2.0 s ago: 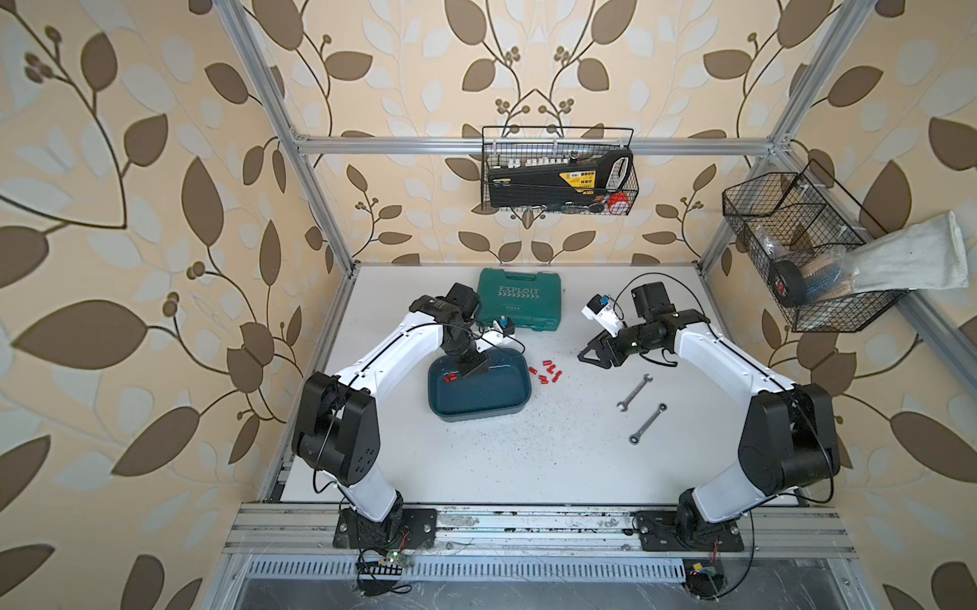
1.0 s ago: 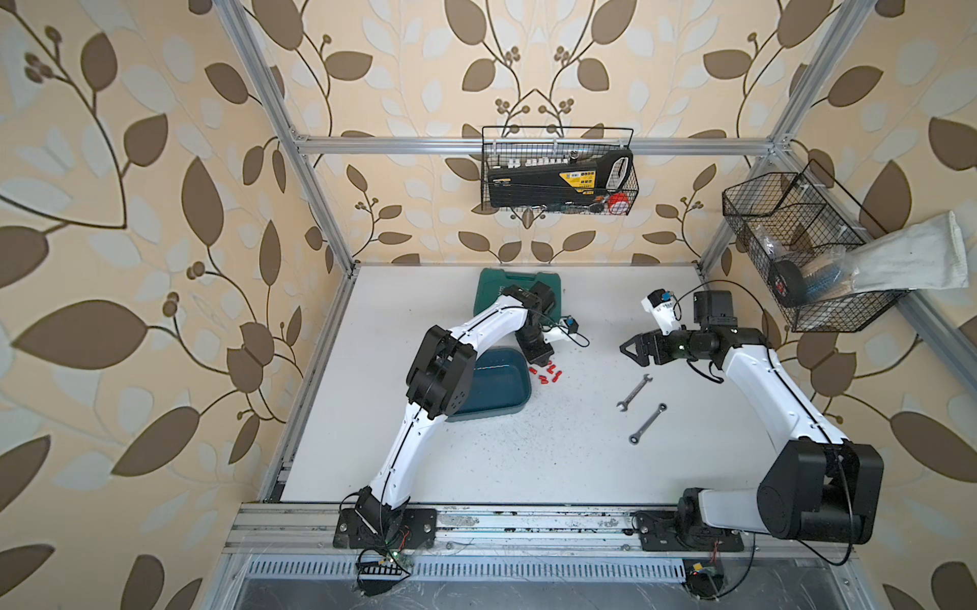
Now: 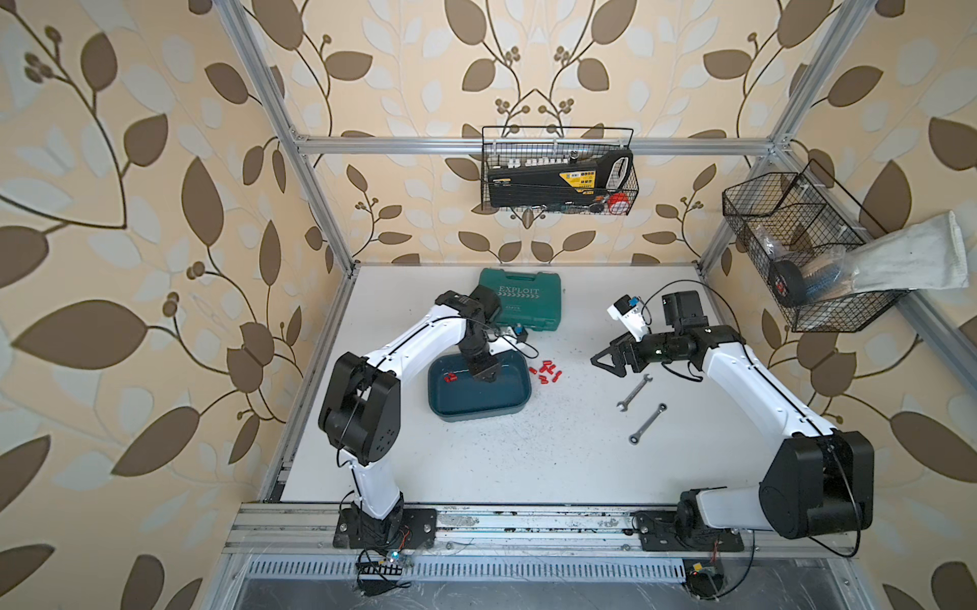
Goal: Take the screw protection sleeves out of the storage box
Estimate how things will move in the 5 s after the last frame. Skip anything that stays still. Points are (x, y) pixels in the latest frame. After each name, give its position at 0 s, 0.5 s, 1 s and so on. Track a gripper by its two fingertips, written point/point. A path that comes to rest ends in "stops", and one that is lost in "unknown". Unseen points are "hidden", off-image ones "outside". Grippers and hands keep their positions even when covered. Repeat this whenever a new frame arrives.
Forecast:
robot's left gripper: (484, 367)/(491, 380) (450, 371)/(456, 382) (452, 373)/(456, 381) (453, 375)/(456, 382) (455, 376)/(455, 377) (459, 379)/(460, 379) (473, 374)/(473, 375) (477, 375)/(480, 380) (472, 375)/(477, 385) stops

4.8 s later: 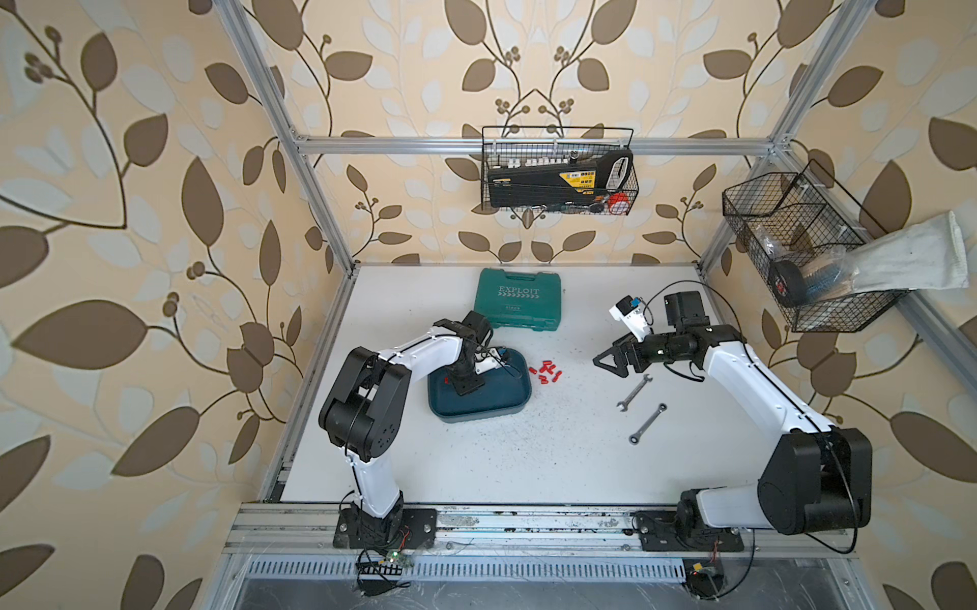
robot's left gripper: (464, 380)/(470, 391) (474, 369)/(481, 383) (476, 374)/(481, 383) (478, 380)/(479, 382) (485, 366)/(486, 367) (539, 351)/(540, 352) (537, 361)/(540, 364) (534, 356)/(540, 365) (486, 386)/(495, 410) (476, 411)/(479, 420) (481, 418)/(482, 421)
robot's right gripper: (594, 361)/(614, 346) (595, 361)/(614, 346) (595, 361)/(614, 347) (595, 361)/(615, 346) (596, 361)/(615, 346) (611, 351)/(632, 338) (614, 349)/(636, 337) (614, 349)/(636, 337) (613, 349)/(635, 337) (613, 349)/(635, 337) (606, 353)/(626, 341)

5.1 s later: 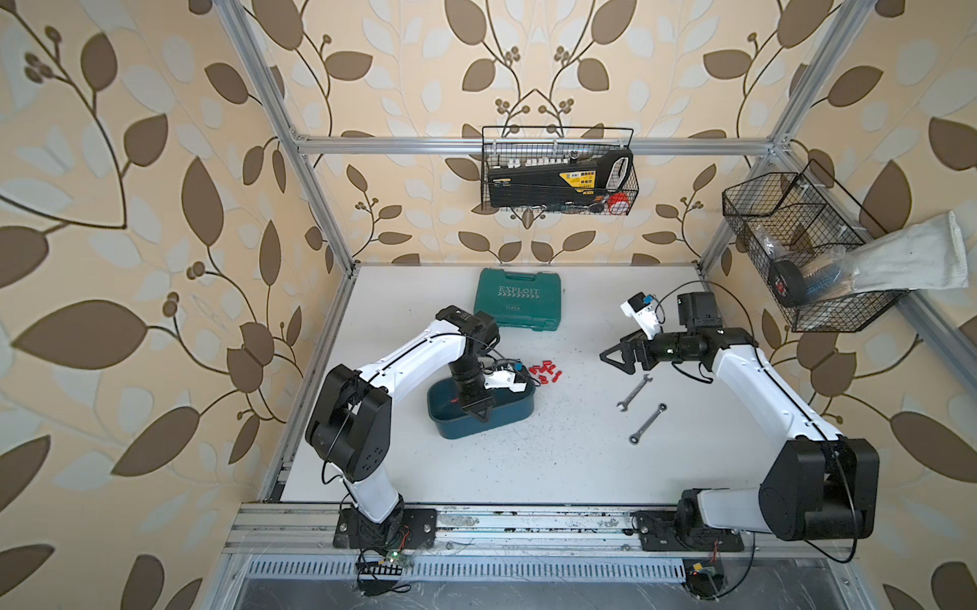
red screw sleeve: hidden hidden hidden (482, 390) hidden hidden hidden hidden hidden hidden (569, 377)
robot's left gripper: (484, 419)/(485, 421) (493, 422)/(493, 424) (492, 429)/(493, 442) (435, 368)/(450, 390) (409, 343)/(433, 352) (408, 336)/(433, 343) (413, 336)/(437, 343) (413, 335)/(437, 342) (421, 334)/(444, 341) (432, 332)/(453, 343) (431, 333)/(454, 346)
robot's right gripper: (601, 356)/(621, 343) (577, 375)/(590, 356) (565, 375)/(577, 355) (526, 385)/(532, 366) (483, 404)/(484, 386) (480, 399)/(481, 384) (481, 395)/(481, 385) (483, 392)/(483, 390) (506, 374)/(507, 372) (569, 374)/(570, 373) (562, 378)/(567, 372)

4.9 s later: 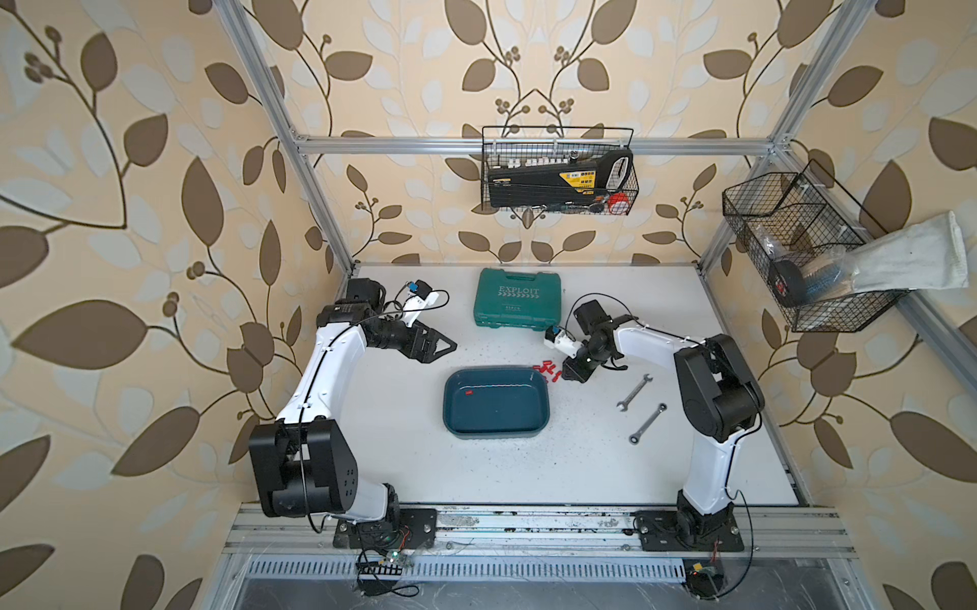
red screw sleeve: (469, 393) (469, 393) (469, 393) hidden hidden hidden hidden hidden hidden (571, 371) (571, 371)
robot's left gripper: (432, 334)/(454, 346) (430, 338)/(452, 355) (430, 351)/(444, 377) (429, 358)/(437, 389) (425, 358)/(432, 390) (424, 360)/(430, 392) (423, 359)/(431, 390) (431, 350)/(441, 378) (464, 360)/(471, 389) (467, 365)/(474, 396) (453, 357)/(468, 387)
robot's right gripper: (563, 378)/(567, 373) (556, 371)/(563, 359) (493, 407)/(494, 386) (470, 412)/(469, 389) (468, 407)/(467, 385) (469, 399)/(468, 391) (472, 395)/(472, 393) (508, 375)/(508, 373) (573, 363)/(574, 362) (565, 370)/(571, 365) (580, 346)/(593, 333)

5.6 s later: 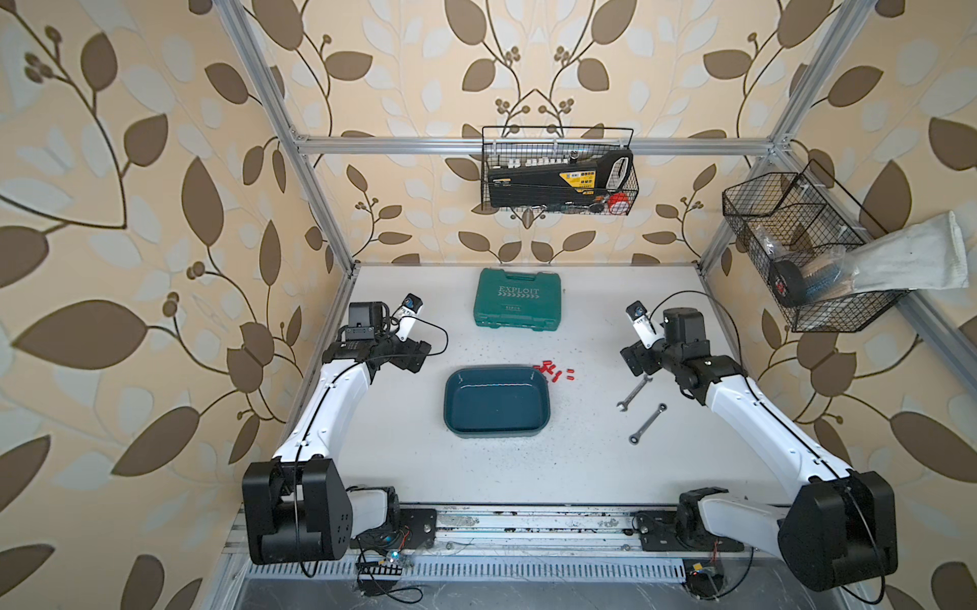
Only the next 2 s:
robot's left gripper: (394, 331)/(427, 349) (365, 338)/(403, 337) (370, 345)/(406, 342) (376, 359)/(410, 354) (378, 363)/(413, 358)
robot's right gripper: (625, 351)/(660, 329) (628, 342)/(667, 334) (622, 354)/(658, 350) stops

